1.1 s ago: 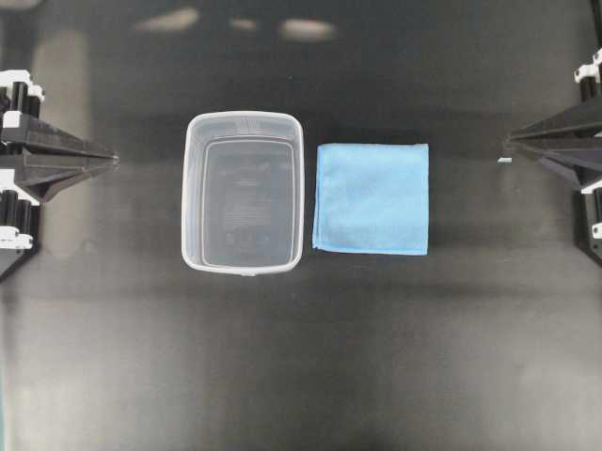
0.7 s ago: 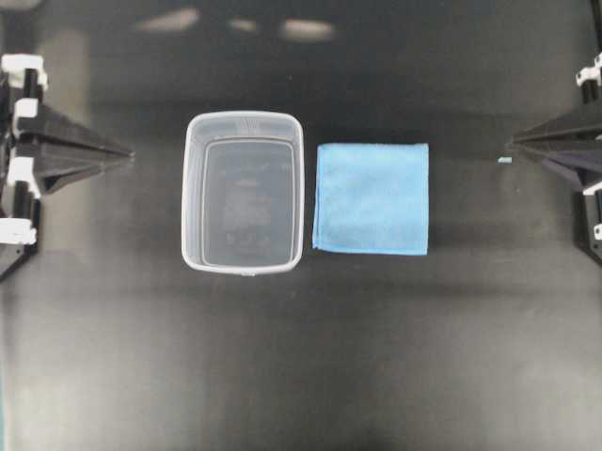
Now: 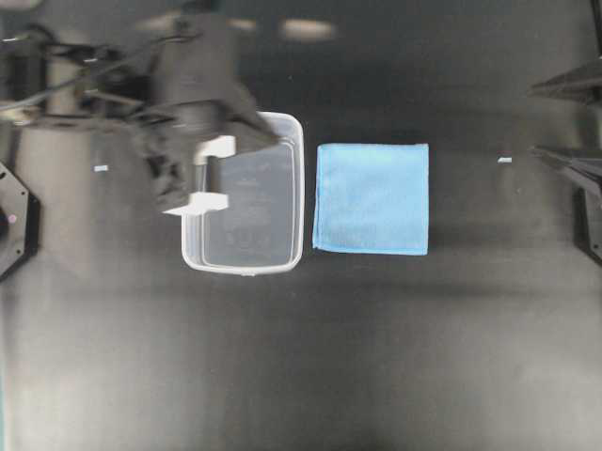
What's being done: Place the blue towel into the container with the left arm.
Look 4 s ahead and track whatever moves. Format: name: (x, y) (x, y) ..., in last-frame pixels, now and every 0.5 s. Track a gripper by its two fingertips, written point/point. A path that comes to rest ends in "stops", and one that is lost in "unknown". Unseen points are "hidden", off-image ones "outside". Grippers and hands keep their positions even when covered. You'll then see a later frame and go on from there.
blue towel: (372, 198) (372, 198) (372, 198) (374, 197) (386, 180) (342, 164) (265, 172) (246, 190) (245, 194)
robot's left gripper: (281, 127)/(281, 140) (360, 122)/(360, 192) (376, 160)/(373, 219) (377, 181)/(374, 216) (399, 172)/(398, 181) (299, 133)/(298, 144) (254, 156)/(253, 165) (242, 145)/(241, 186) (224, 103)/(227, 181)
robot's right gripper: (541, 161)/(534, 82) (555, 162)/(546, 78) (561, 160)/(551, 76) stops

